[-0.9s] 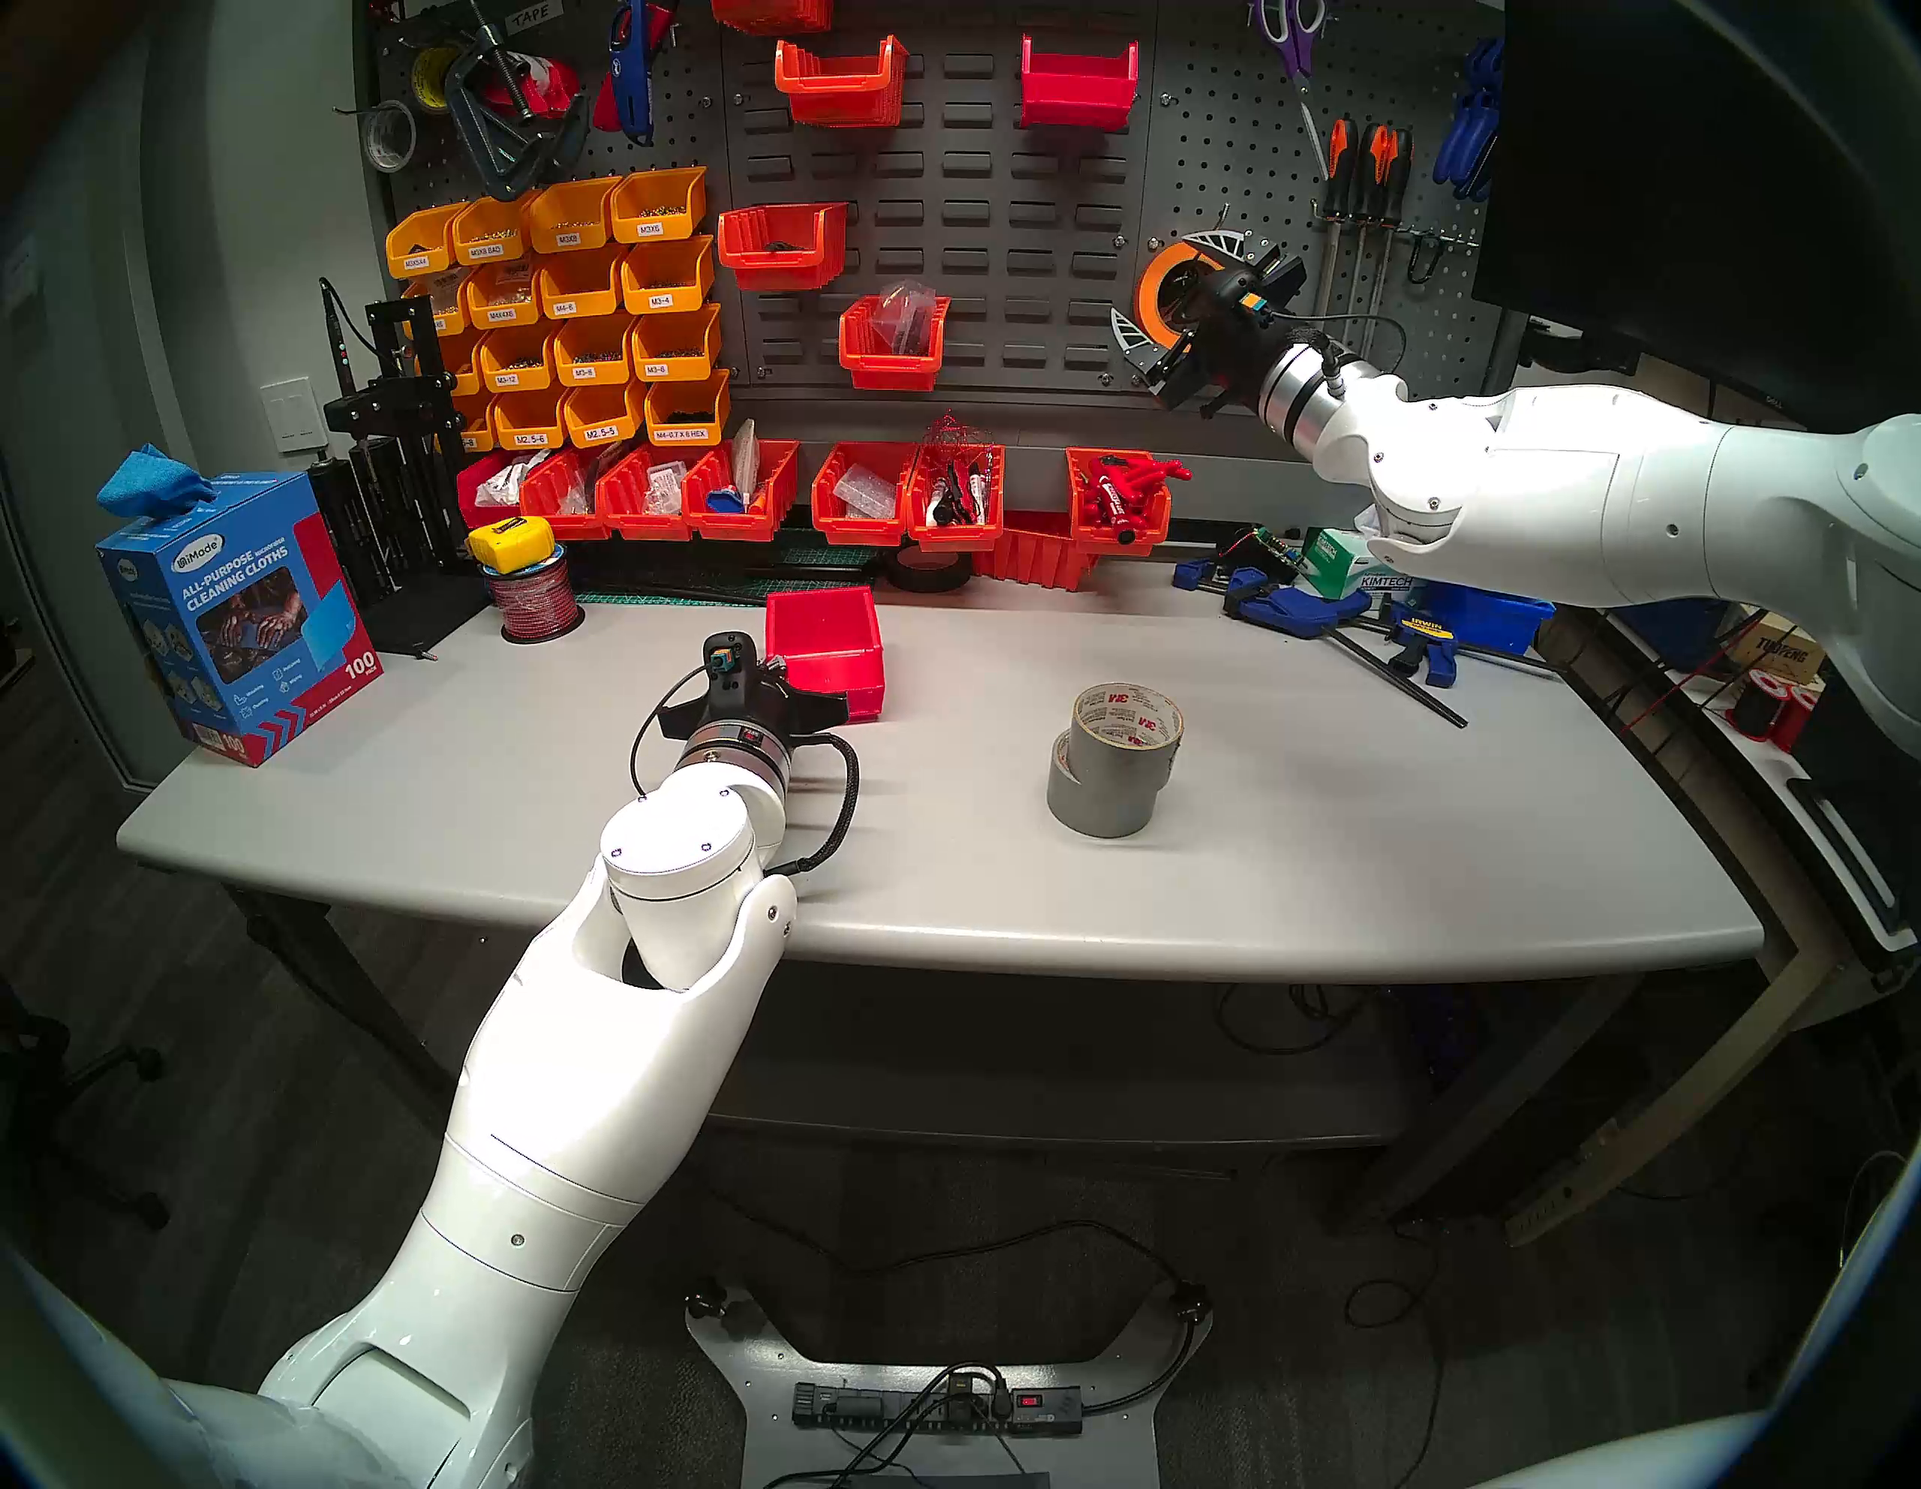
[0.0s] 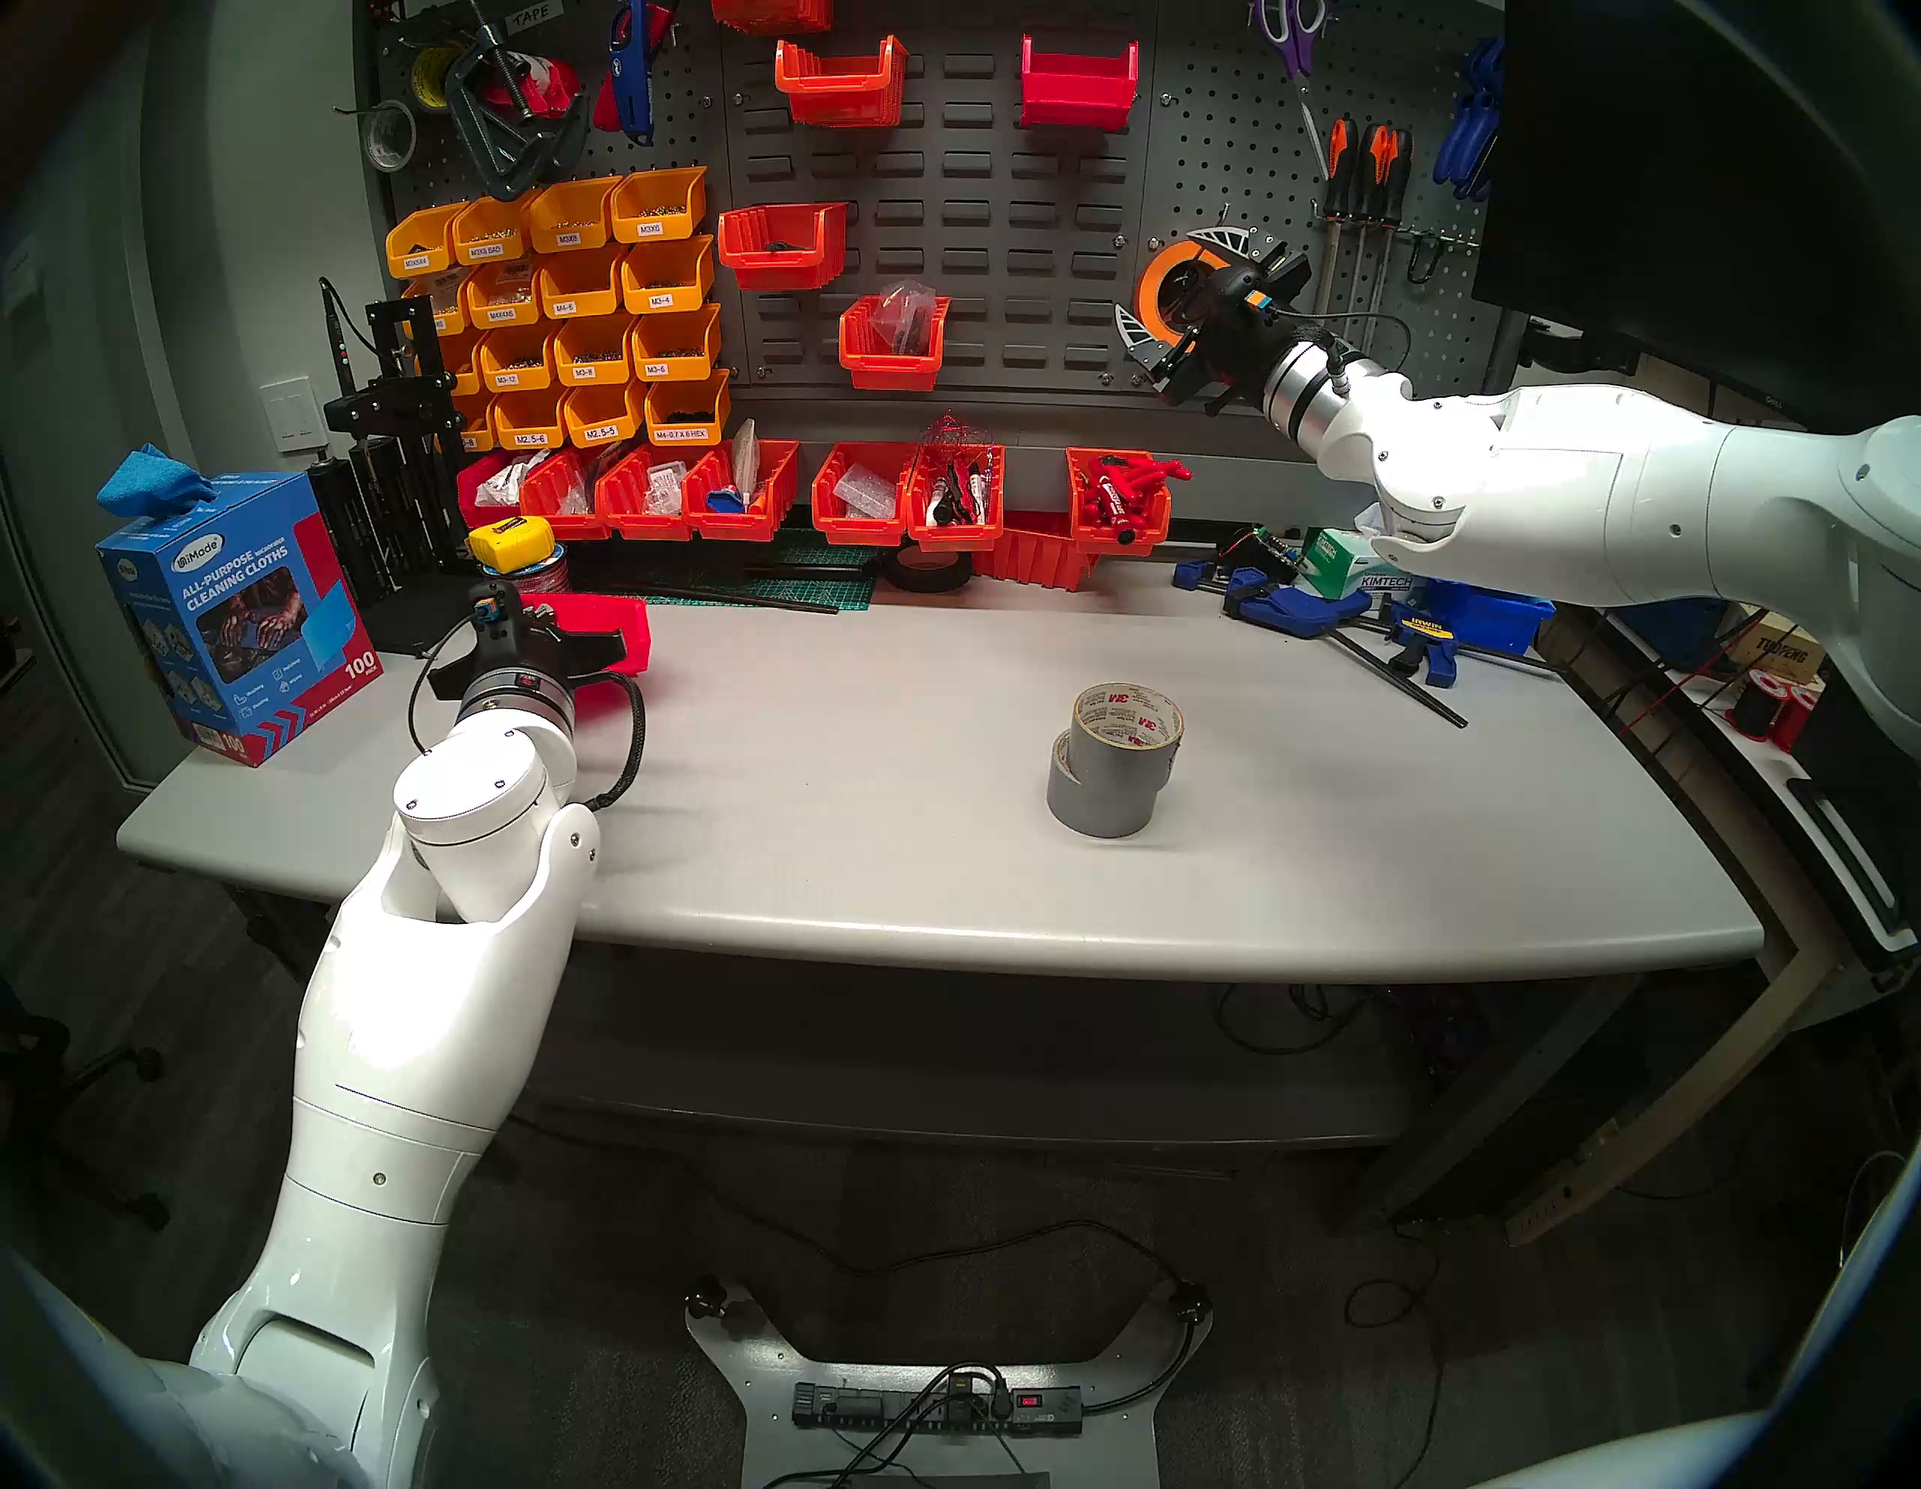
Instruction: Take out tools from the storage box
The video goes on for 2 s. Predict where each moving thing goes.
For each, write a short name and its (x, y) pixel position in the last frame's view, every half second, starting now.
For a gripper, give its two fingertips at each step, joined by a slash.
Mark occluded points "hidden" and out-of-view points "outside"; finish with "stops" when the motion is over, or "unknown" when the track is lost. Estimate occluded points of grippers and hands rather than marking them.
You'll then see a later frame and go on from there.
red plastic storage bin: (582, 651) (538, 663) (525, 678) stops
robot's left gripper: (524, 623)/(528, 623) (480, 657)/(486, 656) (434, 638)/(531, 615) (444, 584)/(539, 550) (461, 558)/(549, 509)
robot's right gripper: (1228, 254)/(1157, 323) (1229, 253)/(1157, 322) (1249, 235)/(1171, 298) (1341, 222)/(1249, 248) (1377, 268)/(1282, 283)

